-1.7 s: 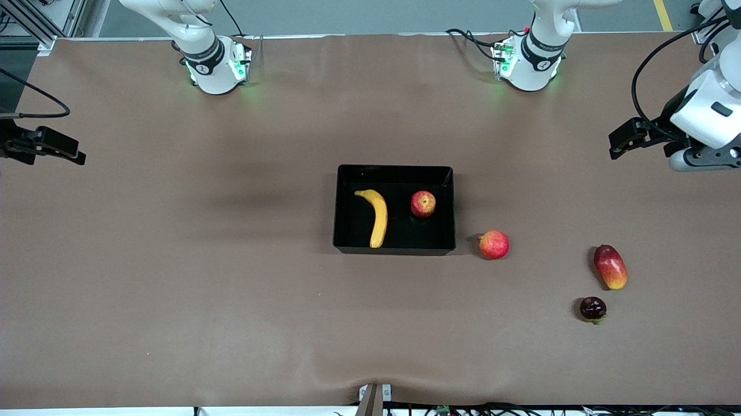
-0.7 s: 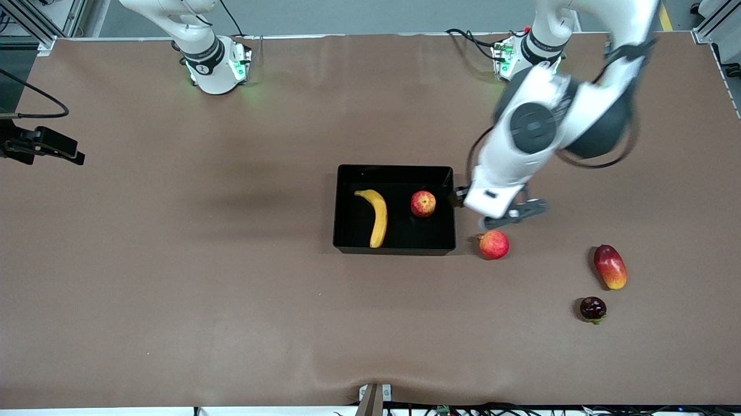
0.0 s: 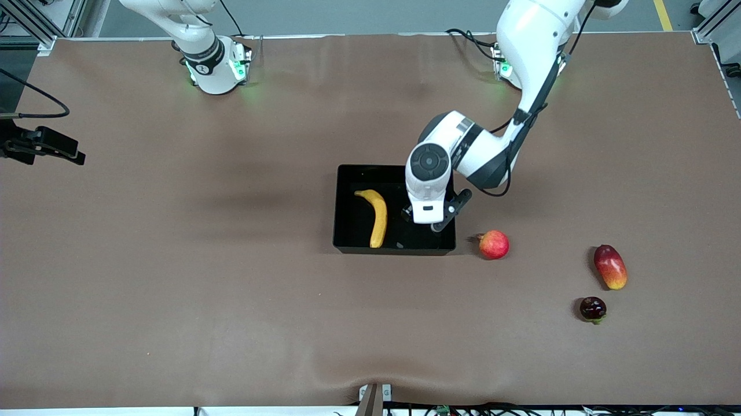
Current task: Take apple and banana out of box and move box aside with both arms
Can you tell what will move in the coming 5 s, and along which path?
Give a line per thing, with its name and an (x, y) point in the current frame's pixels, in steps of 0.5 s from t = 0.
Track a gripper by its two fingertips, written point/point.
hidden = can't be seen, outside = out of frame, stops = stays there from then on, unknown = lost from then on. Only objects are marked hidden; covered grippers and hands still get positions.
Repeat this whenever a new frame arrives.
red apple: hidden hidden hidden (473, 204) (539, 208) (556, 224) stops
robot's left gripper: (412, 213)/(432, 190) (416, 214)/(435, 191) (416, 218)/(432, 199) (463, 217)/(484, 198) (533, 220)/(556, 203) (554, 235)/(575, 221) (553, 237)/(574, 225) (549, 238)/(576, 222) (513, 225)/(545, 208) (414, 209)/(448, 203) (368, 202)/(398, 204)
robot's right gripper: (35, 160)/(82, 160) (35, 160)/(81, 160) (33, 164)/(80, 164) (39, 171)/(84, 171) (26, 183)/(73, 185) (46, 203)/(91, 204) (64, 226)/(109, 225) (63, 235)/(108, 235) (43, 238)/(92, 238) (71, 225)/(109, 228) (128, 217)/(153, 222)

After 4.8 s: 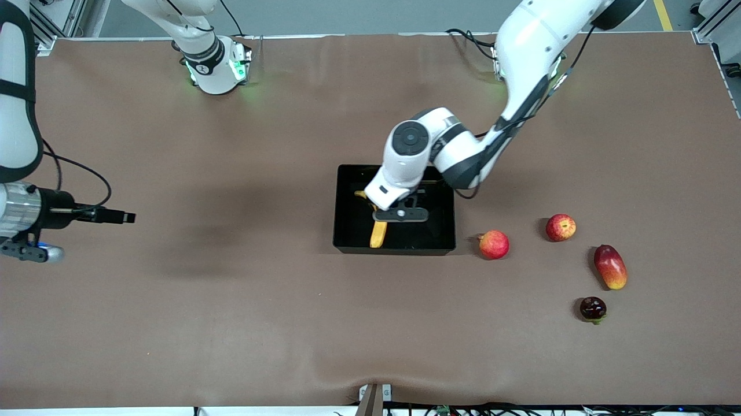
yellow banana: (375, 216) (374, 216) (368, 215) (367, 217) (415, 235) (475, 258) (523, 279) (550, 294) (546, 299) stops
black box: (395, 209) (395, 209) (395, 209) (395, 210) (396, 213) (394, 212) (393, 212) (377, 220) (338, 241) (241, 248) (194, 237)
robot's left gripper: (377, 206)/(408, 206) (360, 204)/(389, 206) (360, 205)/(376, 207) (374, 211)/(376, 211) (413, 217)/(415, 217) (502, 245)/(504, 243) (545, 275)/(547, 274) (541, 285)/(544, 283) (539, 296)/(558, 281) (567, 297)/(594, 276) (620, 268)/(660, 251)
robot's right gripper: (105, 213)/(134, 218) (174, 242)/(195, 248) (241, 255)/(265, 258) (250, 251)/(274, 254) (283, 237)/(309, 236) (313, 231)/(340, 226) (327, 227)/(346, 223) (332, 230)/(334, 229) (284, 252)/(287, 252) (180, 264)/(183, 264) (117, 244)/(119, 244)

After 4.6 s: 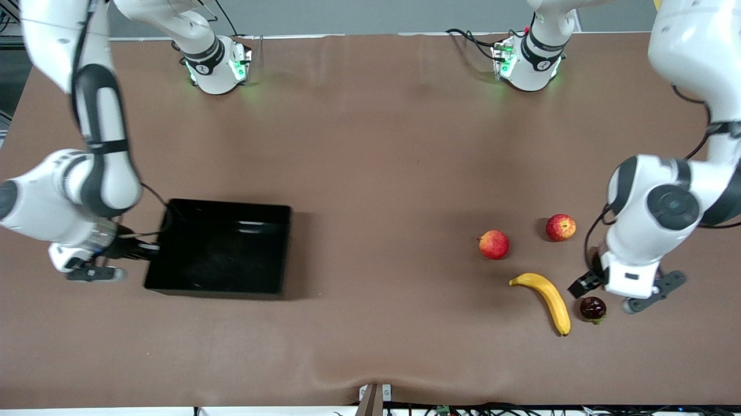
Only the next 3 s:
black box: (220, 248) (188, 235) (161, 223) stops
robot's left gripper: (576, 295)/(605, 275) (626, 257)/(668, 241) (655, 200)/(706, 191) (670, 155)/(722, 149) (657, 149)/(707, 144) (653, 122)/(704, 118) (643, 119)/(694, 114)
robot's right gripper: (163, 260)/(166, 260) (111, 241)/(113, 241) (88, 257)/(106, 253) (95, 267)/(125, 263) (91, 248)/(124, 248) (62, 218)/(101, 220) (32, 170)/(76, 171)

